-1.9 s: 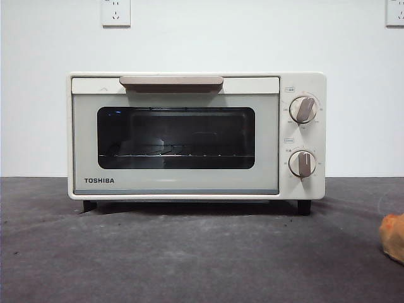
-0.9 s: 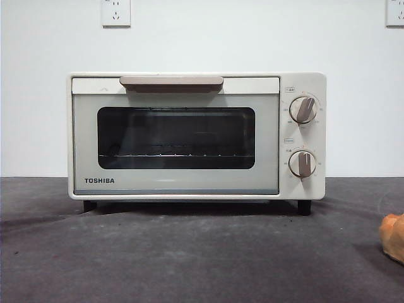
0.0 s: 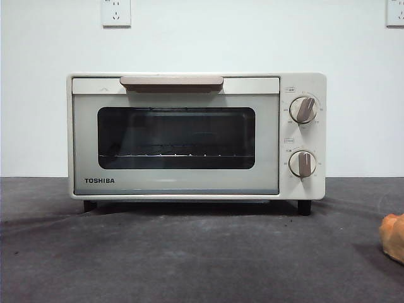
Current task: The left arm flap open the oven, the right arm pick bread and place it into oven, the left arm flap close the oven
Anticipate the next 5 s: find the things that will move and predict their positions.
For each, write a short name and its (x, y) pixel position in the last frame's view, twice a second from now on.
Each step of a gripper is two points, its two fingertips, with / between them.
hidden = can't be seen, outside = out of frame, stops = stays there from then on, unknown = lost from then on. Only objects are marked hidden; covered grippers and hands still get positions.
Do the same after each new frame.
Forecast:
golden bread roll: (395, 238) (395, 238) (395, 238) (395, 238) (395, 238) (399, 238) (402, 221) (403, 152) (403, 76) hidden hidden
left gripper: outside outside outside outside outside outside outside outside (28, 16)/(33, 13) (101, 16)/(109, 7) (144, 50)/(149, 46)
right gripper: outside outside outside (402, 168)/(403, 164) (389, 204)/(403, 199) (394, 244)/(403, 234) (403, 243)/(403, 237) outside outside outside outside

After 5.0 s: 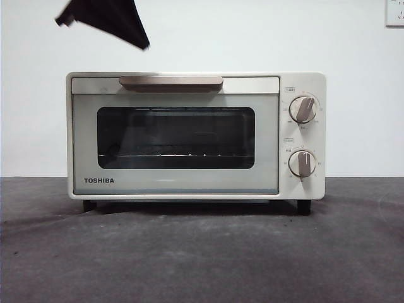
golden bread roll: hidden hidden hidden hidden hidden hidden hidden (396, 4) (315, 52) (218, 116) (213, 134)
oven door with glass window: (175, 135) (175, 135) (175, 135) (174, 136) (170, 145) (167, 166) (166, 204) (165, 213) stops
left gripper: (144, 49)/(149, 45) (154, 78)/(160, 76) (155, 80)/(160, 77) (150, 86)/(156, 83) (134, 114)/(140, 110) (127, 169)/(135, 163) (122, 204)/(130, 198) (103, 92)/(110, 85) outside outside outside
right gripper: outside outside outside outside outside outside outside outside outside (202, 100)/(228, 116) (203, 116)/(228, 130)

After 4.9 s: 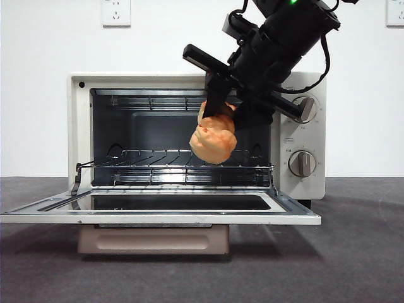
golden bread roll: (214, 133) (209, 140) (205, 146) (205, 146) (205, 146) (205, 146) (205, 146) (205, 135) (206, 138) stops
oven door with glass window: (165, 213) (165, 213) (165, 213) (165, 213) (165, 213) (165, 213) (165, 210) (168, 150) (172, 141) (175, 135) (175, 135)
left gripper: outside outside outside outside outside (1, 235)/(1, 231) (5, 232)/(7, 227) (56, 162)/(57, 159) (66, 109)/(66, 107) (71, 58)/(72, 56) (66, 28)/(66, 25)
right gripper: (203, 118)/(227, 131) (200, 104)/(237, 122) (230, 78)/(268, 95) (352, 17)/(357, 19) outside outside outside outside outside outside outside

